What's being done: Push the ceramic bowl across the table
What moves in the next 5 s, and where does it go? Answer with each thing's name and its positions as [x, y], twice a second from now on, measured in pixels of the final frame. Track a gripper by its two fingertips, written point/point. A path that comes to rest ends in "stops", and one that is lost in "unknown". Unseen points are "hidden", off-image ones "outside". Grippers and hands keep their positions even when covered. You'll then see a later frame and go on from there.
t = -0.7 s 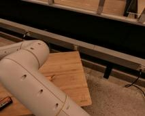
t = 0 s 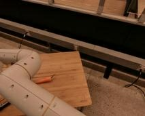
dark ceramic bowl: [15, 63] [15, 63] [15, 63] [14, 63] [13, 63] [12, 62] [13, 58] [15, 54] hidden hidden hidden
robot's right gripper: [13, 70]/[23, 62] [16, 70]/[27, 63] [16, 71]/[27, 64] [16, 71]/[26, 65] [13, 72]/[23, 65] [12, 71]/[22, 64] [10, 60]/[22, 56] [20, 57]/[30, 54] [22, 53]/[33, 49] [19, 52]/[30, 48] [20, 53]/[31, 48]

